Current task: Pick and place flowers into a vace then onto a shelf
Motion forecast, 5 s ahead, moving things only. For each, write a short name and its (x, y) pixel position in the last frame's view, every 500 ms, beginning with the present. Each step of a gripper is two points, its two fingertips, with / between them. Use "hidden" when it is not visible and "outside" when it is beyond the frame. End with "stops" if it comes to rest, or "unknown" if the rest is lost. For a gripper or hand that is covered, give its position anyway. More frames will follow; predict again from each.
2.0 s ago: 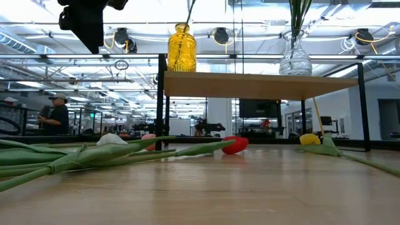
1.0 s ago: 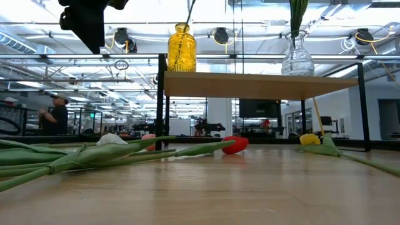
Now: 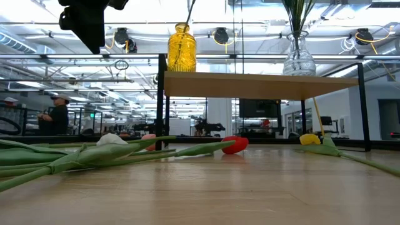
robot's left gripper: (98, 55)/(103, 47) (99, 55)/(103, 48) (100, 55)/(104, 48) (99, 55)/(104, 48) (98, 55)/(102, 47) (98, 55)/(103, 47) (99, 55)/(103, 48) (99, 55)/(103, 48) (74, 49)/(81, 38) (70, 101)/(70, 97) (66, 130)/(67, 130)

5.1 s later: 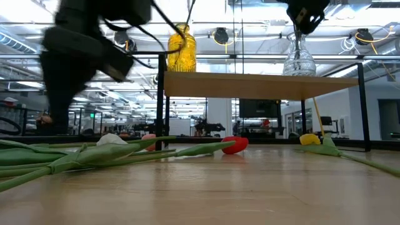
yellow tulip: (341, 153) (341, 153) (341, 153) (341, 153) (341, 153) (341, 153) (341, 153) (339, 153) (342, 65) hidden hidden
robot's left gripper: (52, 127)/(51, 126) (65, 140)/(68, 135) (75, 141)/(78, 137) (78, 141)/(82, 137) (76, 141)/(80, 137) (76, 141)/(80, 137) (76, 141)/(80, 137) (76, 141)/(80, 137) (77, 141)/(82, 136) (83, 139)/(89, 133) (85, 139)/(91, 133)
robot's right gripper: outside (270, 36)/(265, 47) (326, 105)/(330, 118) (326, 150)/(340, 153) (326, 155)/(339, 158) (347, 147)/(361, 149) (324, 144)/(339, 146) (332, 159)/(340, 161) (297, 53)/(297, 54) outside outside

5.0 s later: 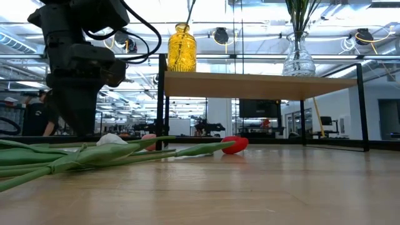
yellow tulip: hidden hidden hidden (298, 10) (297, 15) (298, 18) (298, 20) (298, 20) (299, 21) stops
robot's left gripper: (85, 139)/(91, 133) (86, 139)/(93, 133) (86, 139)/(93, 133) (87, 138)/(93, 133) (87, 138)/(93, 133) (87, 138)/(93, 133) (86, 138)/(93, 133) (86, 139)/(93, 133) (85, 139)/(93, 133) (95, 135)/(103, 128) (92, 135)/(100, 128)

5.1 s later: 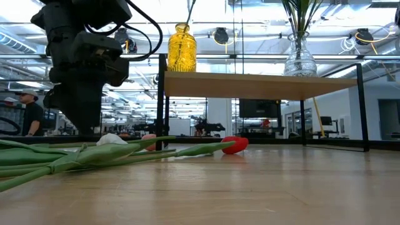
yellow tulip: (50, 146) (50, 147) (50, 147) (58, 81) (82, 60) (99, 53) (105, 54) (108, 54) (107, 54) (101, 61) hidden
robot's left gripper: (87, 135)/(95, 127) (70, 138)/(84, 130) (70, 161)/(75, 160) (89, 92)/(88, 91) (118, 85)/(118, 85) (135, 60)/(135, 60) (143, 60)/(142, 60) (149, 59)/(149, 58) (149, 59)/(149, 58) (149, 62)/(148, 51) outside
robot's right gripper: outside outside (287, 28)/(280, 46) (255, 3)/(247, 26) (221, 35)/(216, 53) (209, 44)/(207, 61) (208, 41)/(206, 57) (207, 50)/(206, 57) (206, 53)/(206, 54) (209, 64)/(209, 65) (197, 12)/(197, 12)

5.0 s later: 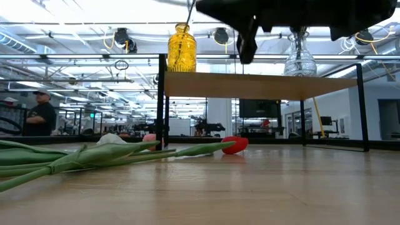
robot's right gripper: (197, 12)/(197, 12) outside outside outside outside outside outside outside outside outside/(192, 17) outside/(212, 30)

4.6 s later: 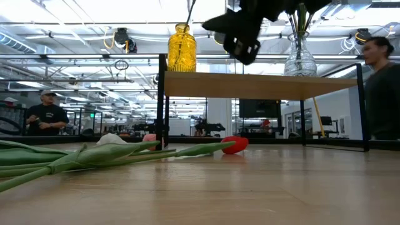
yellow tulip: hidden (173, 9) (177, 10) (169, 13) (174, 19) (177, 23) stops
pink tulip: (78, 154) (78, 154) (78, 154) (78, 154) (78, 154) (78, 154) (78, 154) (78, 154) (78, 154) (79, 154) (81, 135)
robot's left gripper: outside outside outside outside outside (171, 3)/outside (130, 27)/(129, 17) (75, 34)/(77, 19) (115, 115)/(131, 107) (132, 147)/(146, 140) (128, 151)/(129, 150)
robot's right gripper: outside/(203, 30) outside/(211, 30) outside/(211, 30) outside/(211, 31) outside/(211, 31) outside/(211, 32) outside/(211, 32) (216, 0)/(210, 31) stops

